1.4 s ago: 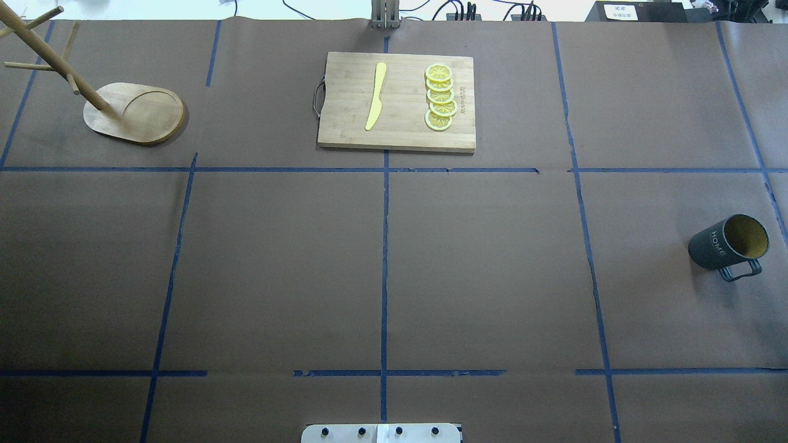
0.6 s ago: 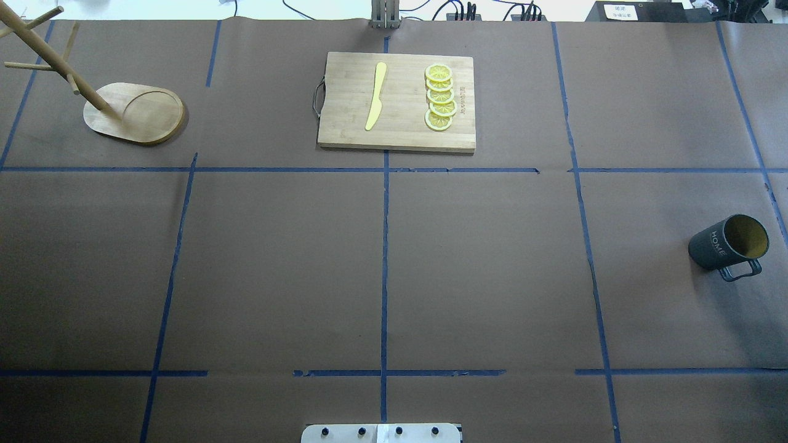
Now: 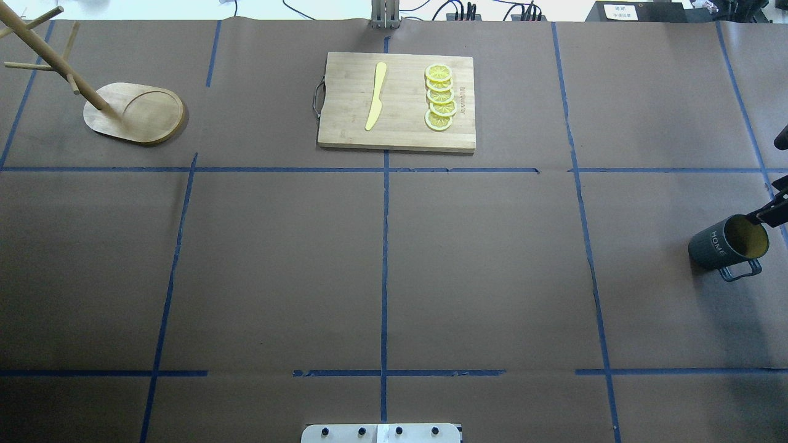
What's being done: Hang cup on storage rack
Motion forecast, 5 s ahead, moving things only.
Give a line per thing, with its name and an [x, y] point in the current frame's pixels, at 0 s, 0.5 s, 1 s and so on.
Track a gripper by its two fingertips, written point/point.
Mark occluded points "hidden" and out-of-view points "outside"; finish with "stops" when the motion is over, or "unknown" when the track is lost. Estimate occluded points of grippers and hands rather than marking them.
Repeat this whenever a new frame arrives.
dark teal mug: [729, 245] [728, 244] [726, 243] [721, 238] [691, 215] [586, 207] [498, 208] [438, 225] [386, 241] stops
robot's right gripper: [751, 218]/[775, 188] [740, 240]/[762, 209] [733, 243]/[750, 219] [731, 228]/[733, 226] [710, 208]/[711, 208] [626, 204]/[628, 205] [509, 217]/[511, 218] [420, 235]/[422, 236] [406, 249]/[408, 250] [393, 239]/[421, 250] [416, 192]/[466, 208]

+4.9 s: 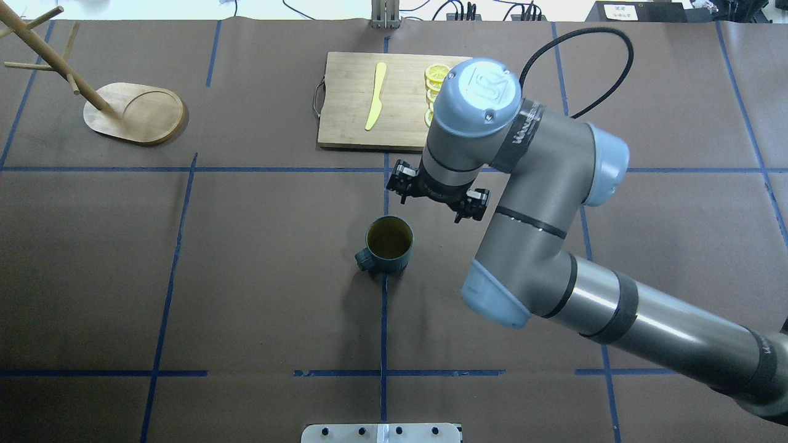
robot's left gripper: outside outside outside outside outside [40, 132]/[66, 166] [173, 162]/[189, 201] [284, 199]/[302, 239] [335, 238]/[357, 278] [353, 248]/[376, 287] [361, 247]/[381, 280]
robot's right gripper: [405, 200]/[454, 217] [505, 152]/[558, 156] [664, 140]/[714, 131] outside outside stops

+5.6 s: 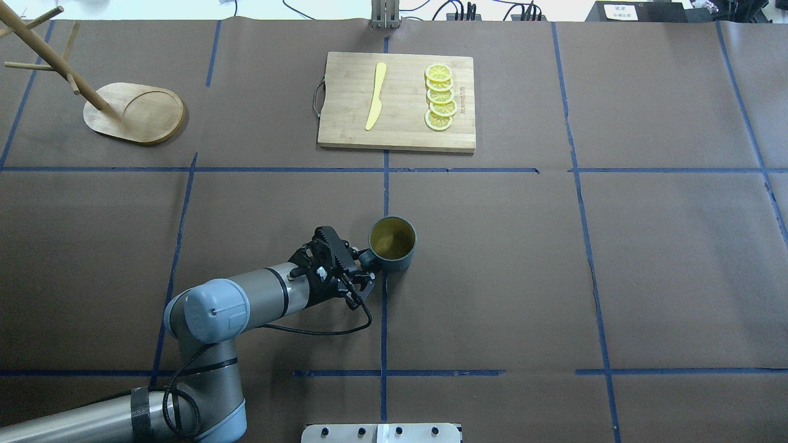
dark teal mug: [392, 245] [395, 235] [375, 183] [343, 118] [270, 42] [185, 3] [107, 5] [80, 5] [71, 9] [65, 14] [61, 21]
robot's left gripper: [366, 254]/[376, 269] [374, 254]/[380, 262] [376, 233]/[383, 236] [349, 154]/[352, 147] [283, 53]/[277, 40] outside outside outside [71, 1]/outside [65, 13]/[51, 3] [62, 27]/[48, 17]

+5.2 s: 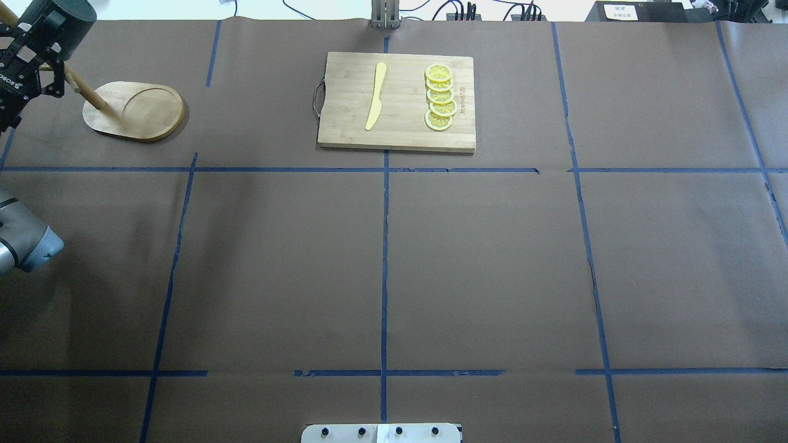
robot's left gripper: [61, 29]/[48, 19] [65, 33]/[52, 24] [81, 47]/[35, 14] [56, 60]/outside outside [3, 128]/outside [41, 145]/[36, 134] [0, 113]/[30, 128] outside outside outside

